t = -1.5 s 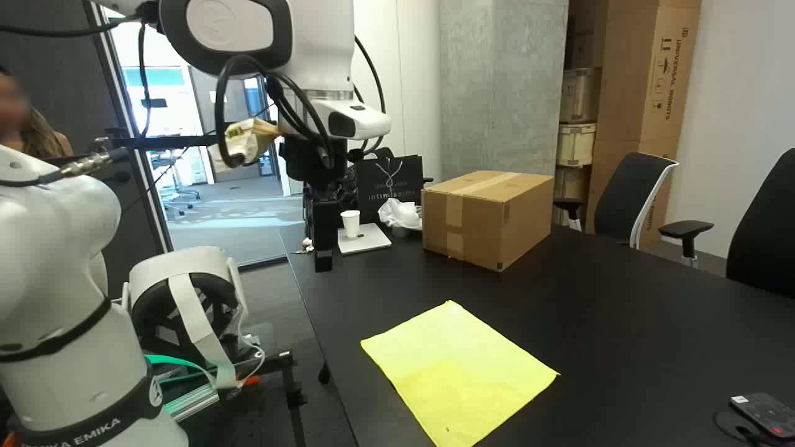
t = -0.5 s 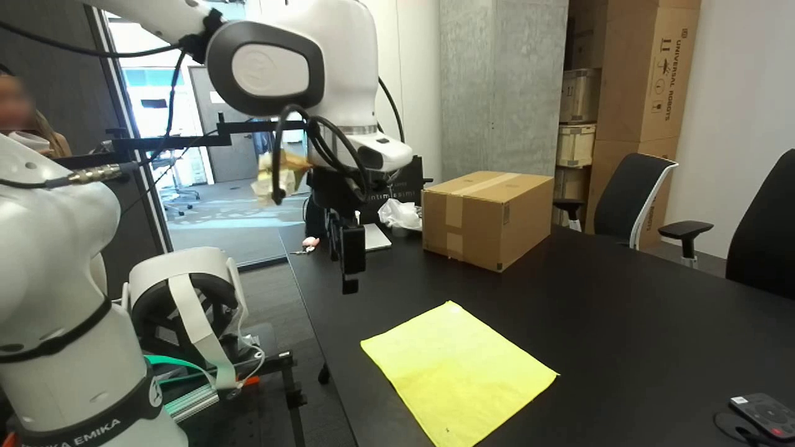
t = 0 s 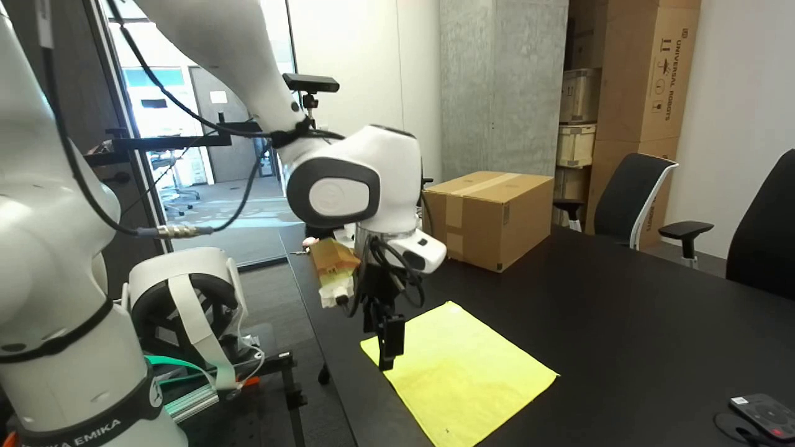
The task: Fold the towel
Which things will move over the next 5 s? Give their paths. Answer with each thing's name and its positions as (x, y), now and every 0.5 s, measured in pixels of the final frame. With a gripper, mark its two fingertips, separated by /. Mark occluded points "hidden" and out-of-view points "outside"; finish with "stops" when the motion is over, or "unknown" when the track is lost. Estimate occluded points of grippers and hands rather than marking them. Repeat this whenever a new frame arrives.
yellow towel: (457, 371) (457, 371) (457, 371) (458, 372) (460, 374) (461, 375) (462, 373) (463, 370) (466, 367) (470, 362) (472, 359)
gripper: (387, 367)/(370, 333) (421, 413)/(403, 376) (447, 439)/(429, 400) outside/(445, 409) (463, 446)/(451, 418) (451, 431)/(449, 426) (451, 428)/(449, 423) (460, 416)/(458, 412) (472, 398)/(470, 393) (484, 370)/(482, 366) (494, 353)/(492, 350)

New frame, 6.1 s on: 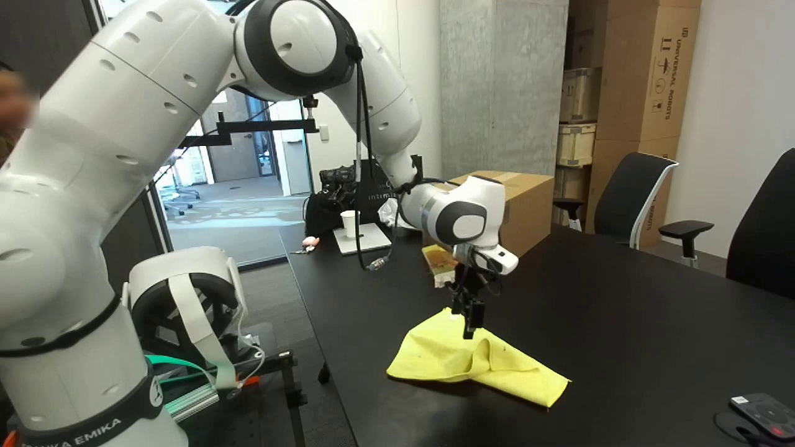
gripper: (470, 338)/(458, 315) (411, 366)/(402, 341) (397, 378)/(391, 350) (401, 377)/(395, 348) (400, 379)/(394, 349) (399, 383)/(394, 353) (403, 384)/(398, 354) (405, 376)/(402, 361) (399, 356)/(398, 354) (409, 341)/(408, 338) (434, 304)/(433, 303)

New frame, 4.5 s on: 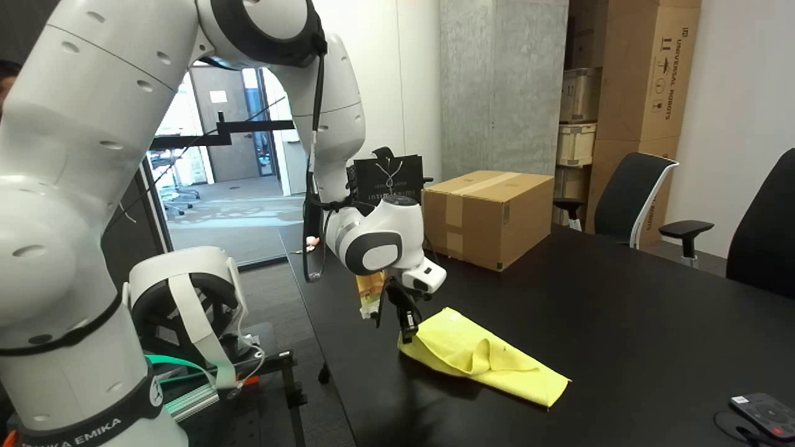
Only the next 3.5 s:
gripper: (407, 342)/(406, 340) (433, 307)/(432, 306) (439, 285)/(438, 284) (452, 293)/(446, 289) (458, 283)/(443, 274) (442, 303)/(425, 291) (418, 296)/(405, 282) (390, 287)/(375, 270)

